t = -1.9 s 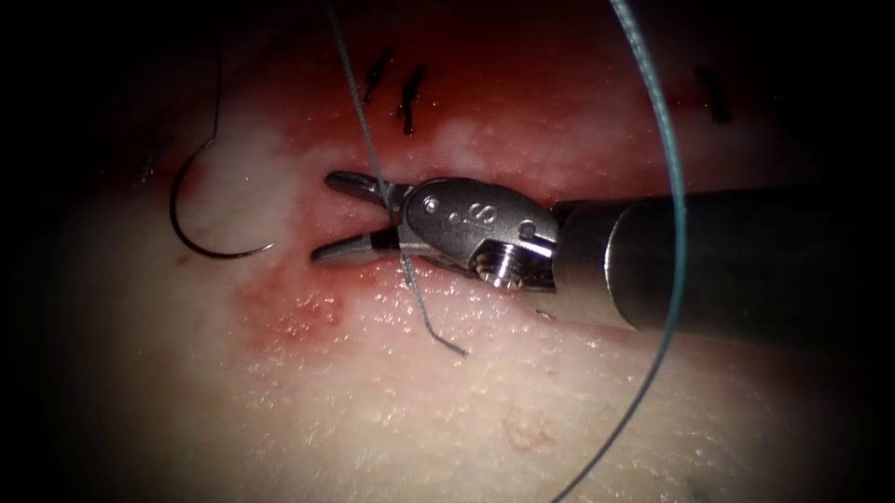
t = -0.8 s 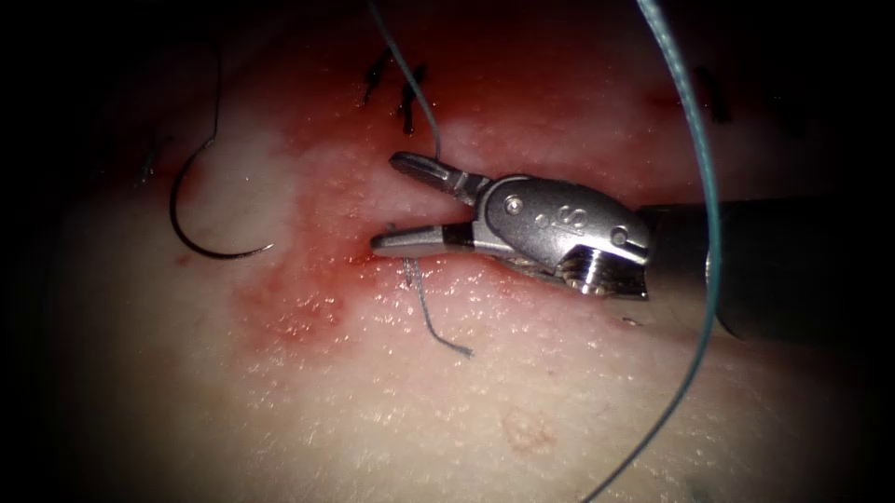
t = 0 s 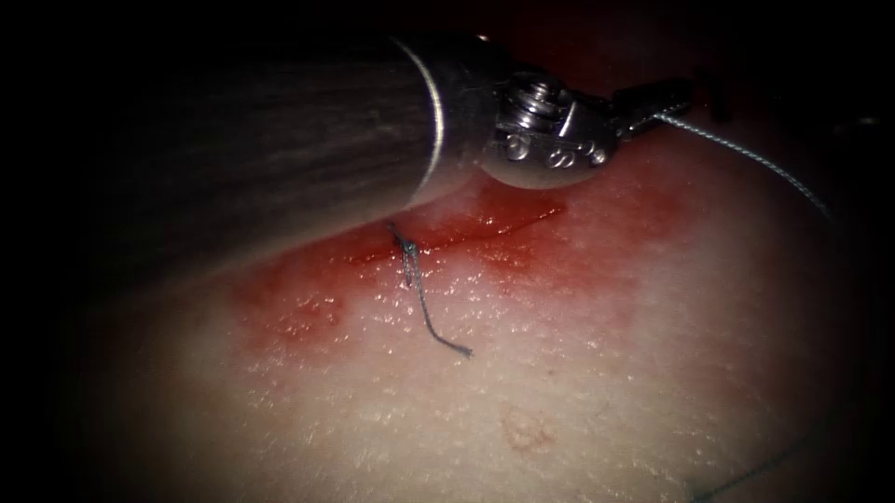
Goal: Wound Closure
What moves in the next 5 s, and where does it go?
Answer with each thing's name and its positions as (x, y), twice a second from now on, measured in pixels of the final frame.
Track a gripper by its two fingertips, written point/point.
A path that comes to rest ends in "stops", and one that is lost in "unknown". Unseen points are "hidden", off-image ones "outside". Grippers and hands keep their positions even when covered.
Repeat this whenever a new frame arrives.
long green suture thread: (818, 207) (776, 165) (657, 81) (643, 75) stops
short green thread piece: (441, 338) (441, 338) (441, 338) (441, 338) (444, 337) (442, 335) (424, 324) (406, 314) (401, 314) (406, 321) (405, 337)
left gripper: (685, 87)/(689, 103) (645, 7)/(647, 149) (496, 84)/(520, 268) (450, 296)/(461, 349) (470, 317)/(477, 349) (480, 332)/(485, 346) (456, 320)/(460, 336) (431, 308)/(435, 327) (429, 309)/(432, 326) (442, 319)/(443, 333) (430, 336)/(432, 350)
right gripper: (839, 77)/(846, 124) (755, 56)/(706, 169) (671, 94)/(636, 218) (647, 81)/(615, 201) (637, 97)/(606, 214) (607, 120)/(581, 231) (504, 175)/(491, 267) (401, 231)/(402, 304) (346, 252)/(357, 319) (323, 251)/(343, 320) (325, 276)/(334, 322)

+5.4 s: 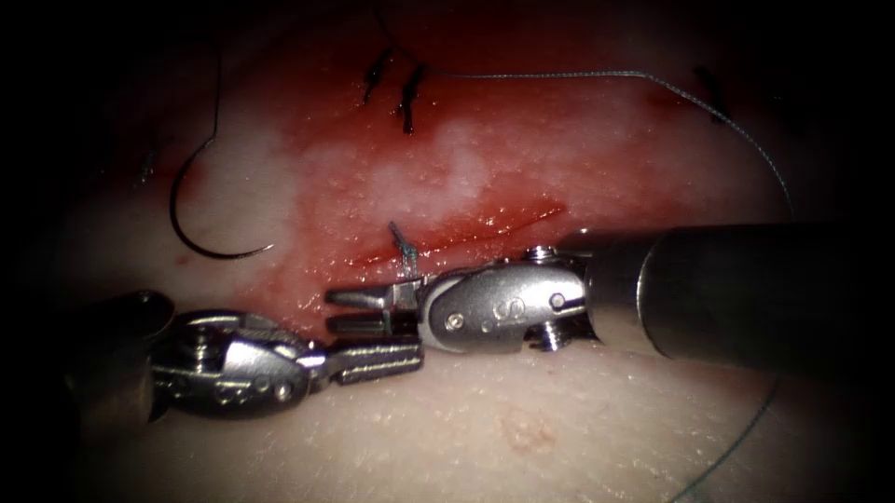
curved suture needle: (192, 218) (192, 218) (192, 218) (192, 218) (192, 218) (193, 219) (196, 221) (237, 188) (310, 174) (474, 221) (497, 219)
long green suture thread: (643, 75) (643, 75) (643, 75) (643, 75) (643, 75) (643, 75) (643, 75) (643, 75) (623, 83) (544, 112) (549, 112)
short green thread piece: (404, 349) (264, 418) (197, 409) (173, 390) (172, 388) (172, 388) (172, 388) (172, 388) (172, 388) hidden (172, 388)
left gripper: (421, 349)/(422, 363) (279, 409)/(285, 437) (177, 393)/(199, 471) (109, 331)/(151, 453) (187, 186)/(225, 301) (228, 190)/(247, 272) (253, 236)/(249, 281) (301, 222)/(300, 253) (378, 226)/(378, 247) (532, 289)/(531, 313) (545, 297)/(545, 321)
right gripper: (326, 296)/(327, 324) (481, 243)/(472, 340) (549, 247)/(538, 346) (561, 249)/(550, 348) (573, 257)/(562, 356) (577, 256)/(566, 357) (579, 253)/(568, 356) (596, 246)/(584, 347) (604, 239)/(594, 328) (576, 224)/(578, 275) (543, 177)/(554, 244)

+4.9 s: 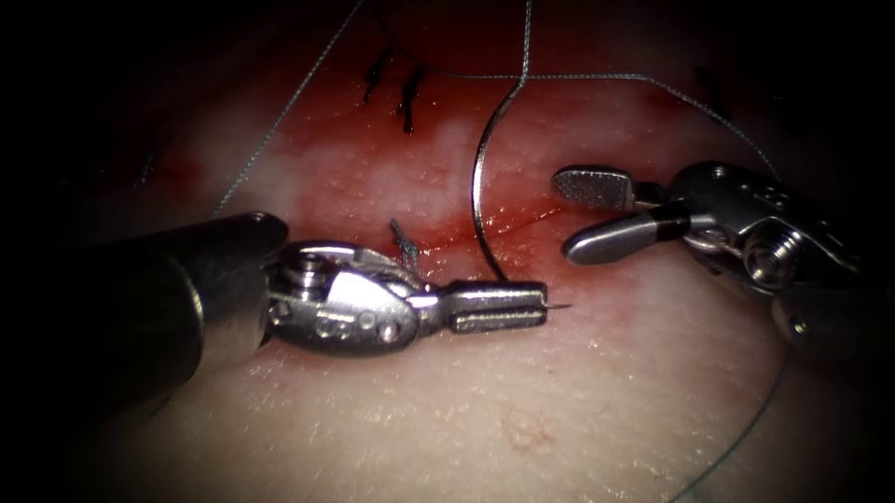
curved suture needle: (495, 217) (503, 228) (509, 235) (516, 238) (518, 233) (513, 251) (506, 242) (495, 195) (483, 158) (475, 160) (467, 171)
long green suture thread: (548, 112) (552, 112) (558, 112) (559, 112) (552, 113) (530, 119) (516, 123) (511, 123) (500, 142) (487, 163) (474, 183)
left gripper: (545, 293)/(545, 317) (544, 313)/(543, 338) (547, 320)/(547, 344) (554, 331)/(554, 358) (547, 324)/(547, 352) (486, 320)/(488, 353) (455, 305)/(459, 335) (469, 273)/(473, 290) (471, 286)/(475, 300) (466, 294)/(470, 308) (460, 298)/(464, 313)
right gripper: (552, 180)/(564, 251) (505, 163)/(517, 214) (470, 184)/(499, 229) (453, 179)/(467, 211) (465, 188)/(470, 199) (461, 183)/(464, 203) (457, 163)/(458, 189) (452, 119)/(454, 147) (453, 86)/(451, 112) (444, 93)/(442, 117) (433, 109)/(431, 133)

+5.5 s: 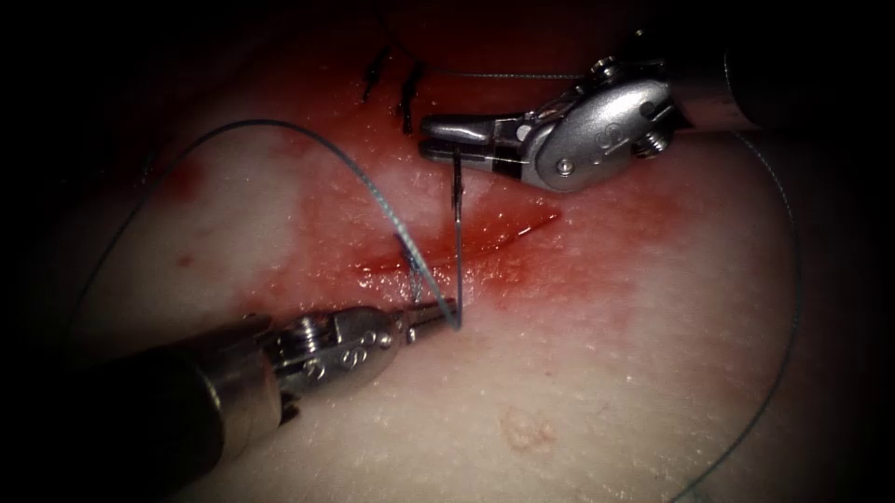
curved suture needle: (459, 182) (460, 217) (458, 212) (449, 190) (438, 178) (436, 187) (443, 223) (447, 236) (449, 240) (450, 238) (450, 221)
long green suture thread: (461, 203) (461, 213) (461, 188) (470, 152) (482, 125) (482, 121) (482, 126) stops
left gripper: (453, 302)/(457, 319) (452, 302)/(456, 317) (476, 295)/(480, 312) (477, 298)/(482, 315) (468, 304)/(473, 321) (464, 306)/(469, 323) (459, 308)/(464, 326) (446, 308)/(450, 328) (440, 309)/(444, 329) stops
right gripper: (422, 126)/(421, 148) (423, 169)/(422, 192) (420, 166)/(417, 191) (410, 139)/(407, 162) (397, 117)/(394, 135) (391, 121)/(390, 137) (396, 170)/(396, 188) (398, 174)/(402, 213) (401, 157)/(406, 213) (404, 124)/(410, 194) (404, 129)/(401, 147)

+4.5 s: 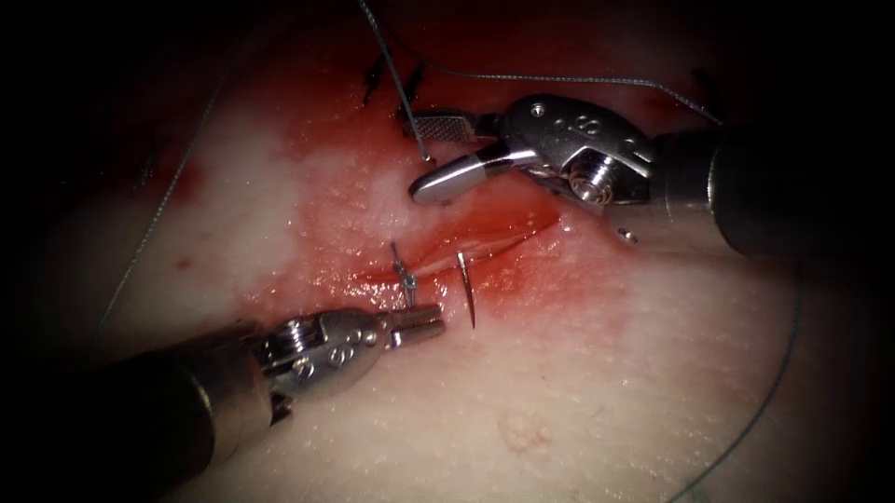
curved suture needle: (450, 238) (450, 221) (456, 251) (460, 254) (458, 249) (462, 257) (482, 316) (490, 316) (489, 200) (491, 159) (495, 195)
long green suture thread: (478, 131) (482, 129) (481, 137) (484, 141) (484, 142) (483, 147) (479, 162) (482, 177) (508, 175) (528, 163) (520, 170)
left gripper: (439, 310)/(443, 330) (436, 313)/(441, 333) (436, 314)/(441, 333) (447, 288)/(459, 340) (476, 282)/(486, 327) (496, 293)/(500, 314) (523, 346)/(527, 371) (533, 351)/(537, 378) (536, 250)/(540, 283) (541, 212)/(545, 247) (540, 246)/(544, 276)
right gripper: (404, 124)/(410, 194) (404, 129)/(401, 147) (406, 184)/(404, 200) (453, 151)/(457, 205) (506, 145)/(513, 202) (528, 156)/(540, 219) (532, 175)/(544, 240) (529, 191)/(532, 248) (539, 184)/(542, 224) (541, 180)/(546, 214) (518, 179)/(519, 213)

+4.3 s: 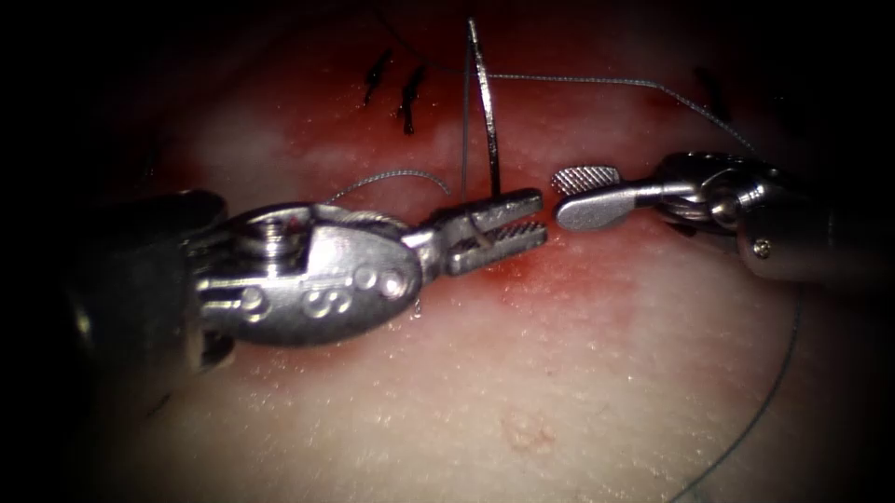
curved suture needle: (489, 144) (494, 181) (498, 217) (499, 232) (499, 232) (507, 231) (520, 229) (523, 250) (519, 280) (496, 250) (470, 217)
long green suture thread: (531, 161) (523, 167) (515, 173) (512, 176) (512, 176) (513, 176) (515, 175) (520, 176) (524, 177) (522, 182) (517, 185)
left gripper: (541, 198)/(545, 235) (541, 233)/(544, 264) (540, 267)/(543, 294) (540, 281)/(543, 306) (540, 281)/(543, 306) (521, 261)/(536, 322) (491, 227)/(526, 350) (471, 238)/(496, 328) (456, 260)/(457, 275) (442, 253)/(440, 264) (443, 254)/(427, 281)
right gripper: (551, 180)/(557, 215) (527, 179)/(530, 213) (503, 178)/(503, 212) (481, 196)/(483, 225) (471, 216)/(472, 233) (471, 211)/(470, 223) (473, 195)/(472, 207) (467, 194)/(468, 214) (457, 199)/(461, 229) (443, 165)/(444, 194) (427, 134)/(425, 161)

